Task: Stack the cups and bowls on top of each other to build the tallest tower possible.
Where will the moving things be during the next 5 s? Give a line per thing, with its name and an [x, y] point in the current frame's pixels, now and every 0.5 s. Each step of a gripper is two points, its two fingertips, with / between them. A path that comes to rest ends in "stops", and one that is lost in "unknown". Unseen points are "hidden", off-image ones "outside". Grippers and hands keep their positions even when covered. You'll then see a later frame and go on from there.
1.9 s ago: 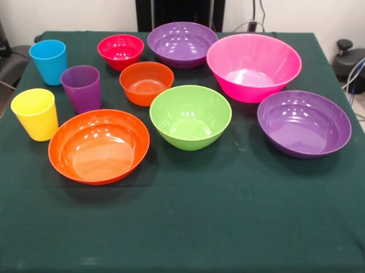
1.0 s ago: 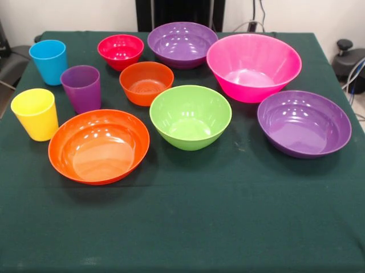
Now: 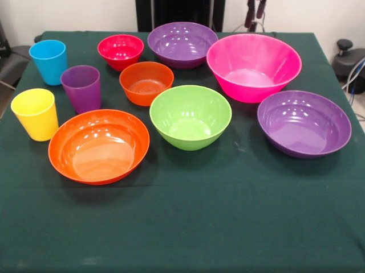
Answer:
red and black robot gripper: [247, 27]/[259, 18] [239, 25]/[252, 17] [228, 31]/[242, 22] [219, 38]/[234, 30] [214, 44]/[228, 36] [209, 42]/[226, 34] [204, 34]/[221, 26] [202, 39]/[220, 31] [200, 49]/[219, 43] [194, 56]/[215, 49] [186, 62]/[208, 56]

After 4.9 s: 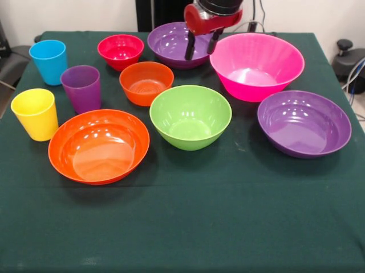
red and black robot gripper: [188, 59]/[210, 53] [180, 72]/[203, 66] [173, 82]/[196, 75] [159, 85]/[181, 79] [151, 86]/[174, 80] [150, 85]/[173, 78] [156, 84]/[179, 78] [162, 83]/[184, 77] [156, 80]/[179, 74] [138, 72]/[161, 67] [132, 67]/[154, 62]

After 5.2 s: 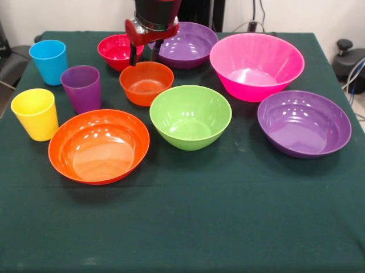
red and black robot gripper: [132, 65]/[154, 61] [126, 62]/[149, 57] [123, 61]/[147, 55] [125, 60]/[149, 54] [127, 58]/[151, 52] [125, 63]/[150, 56] [120, 75]/[147, 69] [107, 88]/[135, 82] [103, 82]/[132, 75] [93, 68]/[123, 61] [86, 62]/[117, 56]

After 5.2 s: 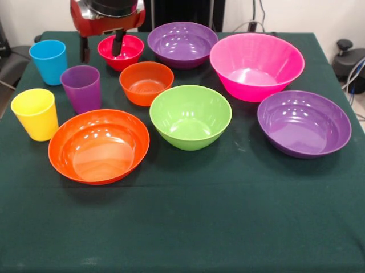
purple cup: [82, 89] [82, 89] [82, 89] [82, 89] [82, 89] [82, 89] [82, 89] [82, 89] [82, 89] [82, 89] [89, 85]
red and black robot gripper: [84, 63]/[115, 56] [71, 76]/[102, 69] [75, 90]/[105, 81] [78, 92]/[107, 83] [68, 85]/[99, 78] [56, 76]/[88, 70] [52, 70]/[83, 63] [61, 66]/[90, 58] [72, 61]/[100, 54] [82, 65]/[108, 55] [99, 74]/[122, 64]

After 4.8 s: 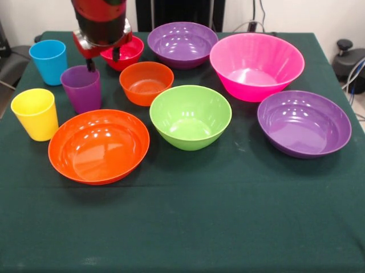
purple cup: [82, 89] [100, 79] [99, 80] [94, 82] [86, 79] [87, 76] [93, 76] [93, 76] [88, 77] stops
red and black robot gripper: [92, 71]/[116, 61] [111, 78]/[132, 69] [102, 76]/[125, 66] [91, 69]/[109, 62] [91, 62]/[97, 59] [95, 66]/[102, 63] [99, 71]/[107, 68] [98, 70]/[107, 67] [88, 72]/[112, 62] [87, 71]/[112, 61] [81, 67]/[106, 58]

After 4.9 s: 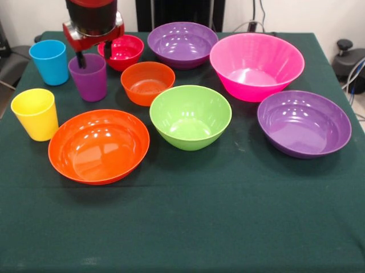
red and black robot gripper: [82, 68]/[108, 59] [74, 63]/[100, 55] [78, 67]/[104, 58] [82, 74]/[108, 65] [80, 77]/[107, 68] [75, 76]/[103, 68] [68, 75]/[96, 67] [55, 79]/[85, 72] [48, 86]/[79, 80] [47, 90]/[78, 84] [36, 74]/[69, 67]

